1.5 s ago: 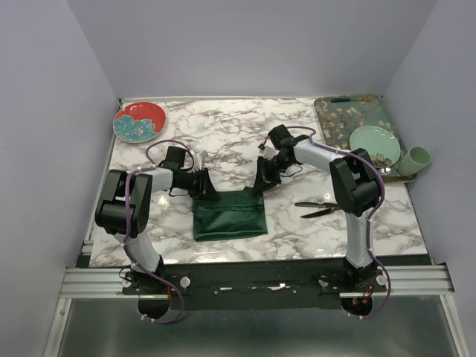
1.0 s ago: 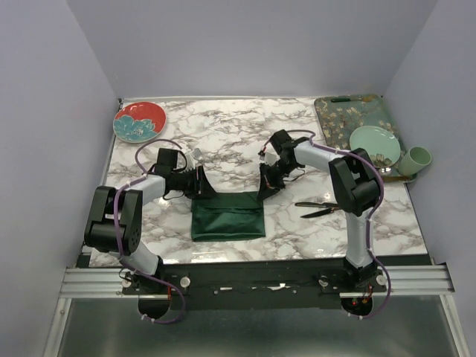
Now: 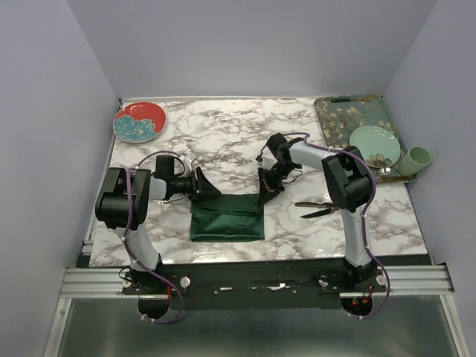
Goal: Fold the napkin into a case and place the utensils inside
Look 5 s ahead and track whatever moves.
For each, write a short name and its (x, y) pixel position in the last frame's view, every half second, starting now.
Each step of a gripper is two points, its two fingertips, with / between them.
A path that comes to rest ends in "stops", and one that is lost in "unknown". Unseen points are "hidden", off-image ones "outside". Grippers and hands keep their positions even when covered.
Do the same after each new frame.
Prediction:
dark green napkin: (228, 218) (228, 218) (229, 218) (229, 218) (230, 219) (231, 219) (231, 220) (231, 220) (233, 219) (235, 219) (237, 217)
robot's left gripper: (217, 196)/(221, 192) (235, 186)/(235, 186) (256, 191)/(256, 191) (256, 195)/(256, 195) (256, 195)/(256, 195) (247, 194)/(250, 192) (222, 196)/(225, 193) (196, 190)/(201, 189) (221, 219)/(222, 230) (219, 224)/(219, 236) (218, 222)/(217, 235)

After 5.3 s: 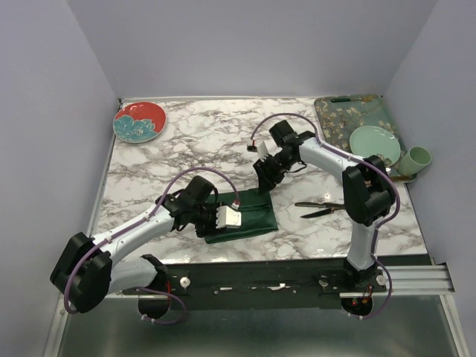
robot's left gripper: (219, 222)/(218, 234) (219, 223)/(218, 235) (219, 223)/(218, 236) (217, 227)/(217, 238) (216, 230)/(215, 237) (216, 230)/(215, 236) (216, 230)/(215, 236) (215, 228)/(215, 237) (211, 188)/(216, 195) (231, 188)/(234, 187) (235, 193)/(238, 192)
robot's right gripper: (259, 194)/(262, 189) (261, 201)/(264, 195) (260, 209)/(261, 200) (263, 208)/(263, 201) (264, 203)/(264, 203) stops

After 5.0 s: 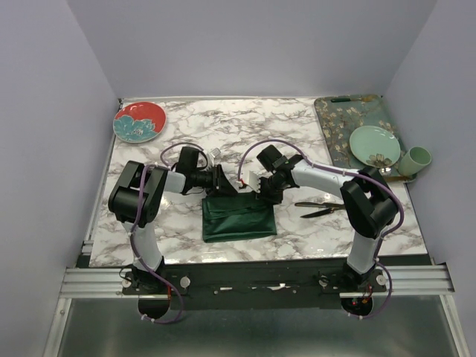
dark green napkin: (239, 217) (237, 218) (236, 216) (236, 216) (237, 216) (236, 213) (234, 206) stops
robot's left gripper: (235, 193)/(238, 192) (225, 195)/(228, 193) (225, 198)/(229, 196) (223, 204)/(226, 202) (223, 204)/(226, 202) (223, 204)/(226, 202) (219, 189)/(223, 186) (226, 193)/(229, 191) (226, 194)/(228, 192) (226, 194)/(228, 192) (219, 190)/(222, 187)
robot's right gripper: (266, 205)/(266, 205) (265, 203)/(265, 203) (263, 202)/(263, 201) (259, 203)/(260, 195) (251, 182)/(253, 181) (261, 206)/(262, 206) (260, 198)/(260, 198) (258, 191)/(259, 191) (251, 171)/(254, 171) (259, 193)/(261, 193) (260, 191)/(262, 191)

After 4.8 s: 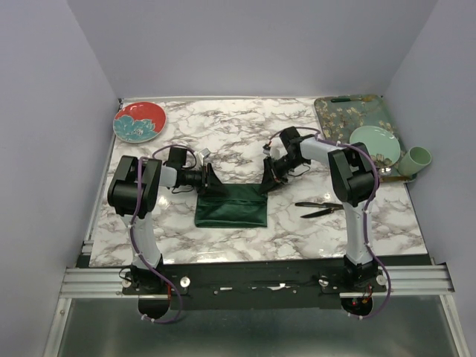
dark green napkin: (231, 205) (231, 204) (231, 204) (231, 204) (231, 204) (232, 201) (232, 197) (233, 194) (233, 194) (233, 199) (233, 192)
robot's left gripper: (225, 193)/(228, 190) (211, 181)/(216, 183) (223, 215)/(224, 228) (235, 222)/(233, 233) (236, 216)/(234, 226) (236, 221)/(236, 221) (240, 196)/(240, 196) (237, 190)/(237, 190) (236, 192)/(236, 192) (237, 200)/(237, 200) (238, 187)/(238, 187)
robot's right gripper: (260, 192)/(262, 193) (259, 188)/(261, 188) (254, 185)/(257, 184) (258, 195)/(261, 195) stops

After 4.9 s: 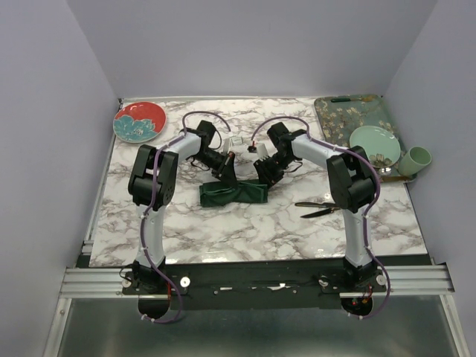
dark green napkin: (234, 193) (233, 192) (233, 192) (233, 192) (233, 191) (233, 191) (234, 191) (234, 190) (237, 186) (237, 185) (237, 182)
robot's left gripper: (238, 187)/(238, 187) (235, 191)/(235, 191) (236, 191)/(236, 191) (236, 191)/(236, 191) (235, 191)/(236, 190) (219, 169)/(223, 170) (209, 195)/(213, 195) (207, 193)/(212, 193) (205, 193)/(212, 194) (211, 188)/(211, 188) (209, 180)/(209, 180)
robot's right gripper: (260, 193)/(262, 192) (261, 186)/(265, 183) (257, 177)/(264, 171) (250, 185)/(255, 179) (255, 185)/(255, 185) (257, 187)/(257, 187) (257, 185)/(257, 185) (256, 179)/(256, 179) (258, 176)/(258, 176) stops

